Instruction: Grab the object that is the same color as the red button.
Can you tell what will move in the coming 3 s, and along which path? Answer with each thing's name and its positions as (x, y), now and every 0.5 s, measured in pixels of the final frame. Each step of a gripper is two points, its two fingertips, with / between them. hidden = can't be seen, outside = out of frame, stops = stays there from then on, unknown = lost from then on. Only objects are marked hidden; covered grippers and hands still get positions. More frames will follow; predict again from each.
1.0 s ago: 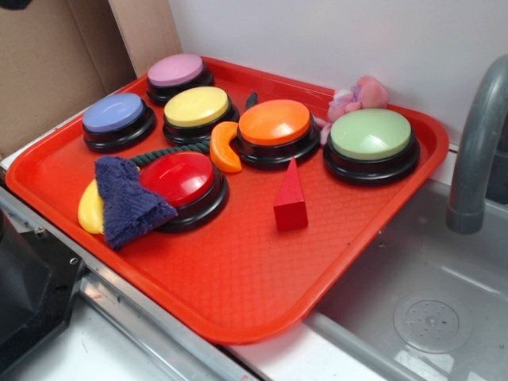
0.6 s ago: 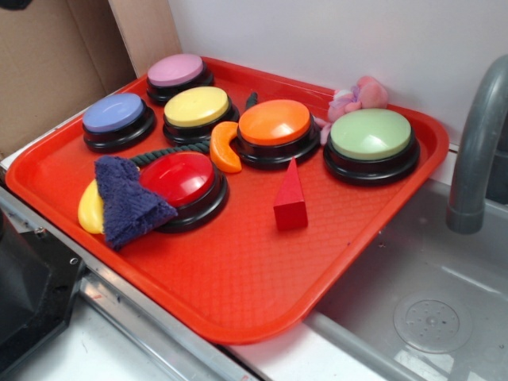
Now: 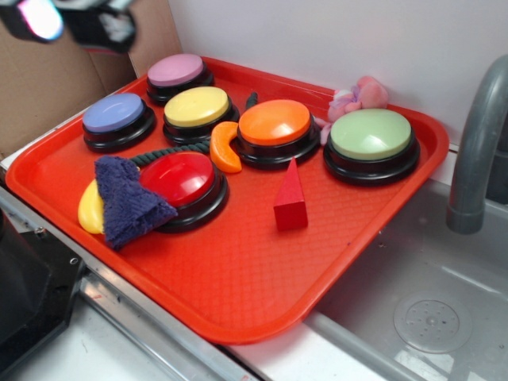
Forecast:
red triangular block: (291, 201) (291, 201) (291, 201) (289, 201) (283, 202) (203, 117) (123, 33)
robot's right gripper: (59, 41)/(117, 46) (185, 127)/(262, 121) (251, 188)/(323, 180) (266, 210)/(332, 204) (277, 208)/(316, 205) (250, 148)/(286, 153) (145, 51)/(172, 52)

